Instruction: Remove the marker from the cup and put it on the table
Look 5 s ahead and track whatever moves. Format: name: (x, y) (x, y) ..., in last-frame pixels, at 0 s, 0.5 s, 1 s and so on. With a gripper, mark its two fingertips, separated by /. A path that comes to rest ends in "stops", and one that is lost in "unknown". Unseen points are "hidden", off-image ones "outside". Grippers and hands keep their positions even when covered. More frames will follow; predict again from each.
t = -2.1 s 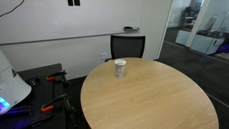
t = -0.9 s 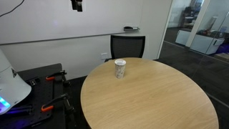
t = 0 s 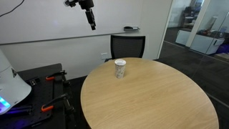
gripper: (95, 29)/(95, 26) (103, 40)/(104, 36) (106, 43)/(107, 38) (108, 46)/(109, 42) (113, 52)/(113, 47) (117, 57)/(117, 53) (120, 59)/(120, 55) (123, 61)/(123, 57) (124, 62)/(124, 59) stops

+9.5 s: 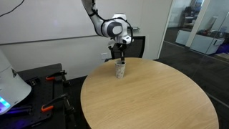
white marker with black cap: hidden hidden hidden (126, 55) (131, 52) (134, 54) (137, 60) (139, 65) (138, 70) (135, 74) (133, 78)
gripper: (123, 63)/(123, 62) (123, 63)/(123, 62) (123, 57)/(123, 56) (126, 48)/(125, 47) (130, 42)/(130, 41) (135, 49)/(136, 48) (136, 52)/(137, 51) (138, 59)/(139, 57) (142, 65)/(144, 64) (142, 69)/(143, 67) (137, 75)/(137, 73)

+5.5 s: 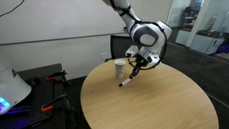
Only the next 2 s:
white marker with black cap: (126, 81) (131, 87) (135, 93) (135, 99) (136, 102)
gripper: (131, 79)/(131, 77) (132, 77)/(134, 72) (139, 64)/(140, 58) (139, 60)/(140, 54) (139, 60)/(140, 54)

